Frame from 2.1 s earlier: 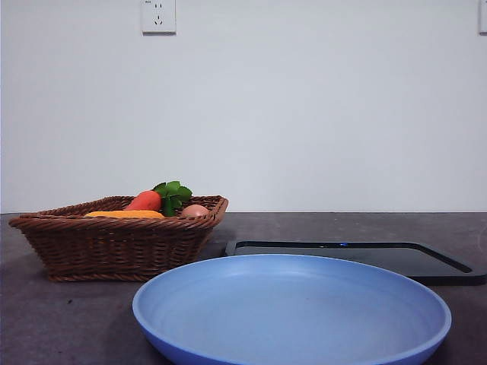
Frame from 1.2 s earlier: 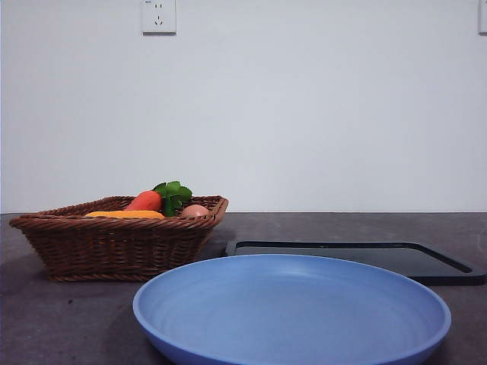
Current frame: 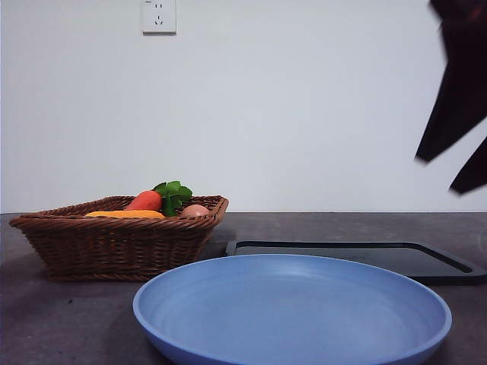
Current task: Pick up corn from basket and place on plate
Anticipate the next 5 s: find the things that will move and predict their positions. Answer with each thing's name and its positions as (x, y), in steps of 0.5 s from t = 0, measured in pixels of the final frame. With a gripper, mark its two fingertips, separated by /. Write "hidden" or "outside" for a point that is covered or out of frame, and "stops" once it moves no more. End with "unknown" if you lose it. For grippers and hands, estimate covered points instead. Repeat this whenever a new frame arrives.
blue plate: (291, 314) (292, 314) (305, 323) (324, 225) (335, 127) (338, 111) (334, 126) (303, 193) (282, 155) (288, 161) (289, 165)
orange-yellow corn cob: (125, 226) (125, 226) (125, 226) (125, 226) (125, 226) (125, 226) (127, 220) (173, 90) (256, 123) (268, 134) (293, 142)
left gripper: outside outside outside (4, 101)/(53, 59) (77, 160)/(125, 146) (99, 227)/(144, 227) (103, 236)/(141, 234) (167, 116)/(196, 95) (227, 141)/(279, 137) (219, 142)/(291, 144) (217, 149)/(292, 141)
right gripper: (421, 160)/(454, 191) (378, 275)/(414, 292) (391, 295)/(404, 301) (411, 207)/(419, 212) (428, 123)/(436, 129) (431, 110)/(438, 116) (429, 121)/(437, 127) (392, 181)/(398, 184) (365, 150)/(371, 155) (371, 154)/(377, 158) (375, 154)/(381, 159)

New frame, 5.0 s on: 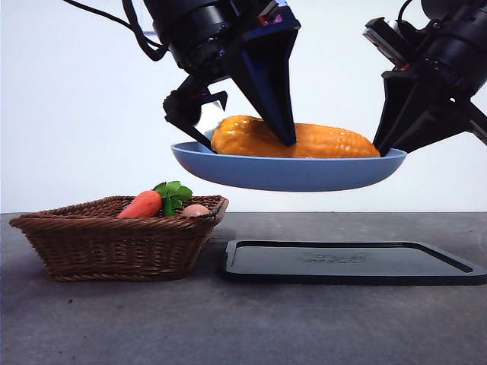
blue plate: (288, 165) (292, 165) (303, 172) (338, 213) (337, 239) (338, 246) stops
orange-yellow corn cob: (292, 142) (303, 143) (309, 155) (341, 204) (338, 232) (341, 237) stops
left gripper: (215, 151)/(292, 144) (244, 116)/(298, 87) (260, 64)/(310, 26) (256, 32)/(306, 0) (254, 34)/(304, 0) (253, 35)/(303, 0) (250, 36)/(294, 1) (250, 30)/(281, 2) (264, 18)/(296, 0) (285, 9)/(315, 0) outside
right gripper: (375, 154)/(380, 159) (378, 153)/(384, 158) (385, 161)/(390, 166) (412, 206)/(416, 210) (403, 234)/(410, 237) (400, 222)/(418, 228) (413, 122)/(439, 140) (448, 12)/(465, 32) (455, 14)/(460, 21) stops

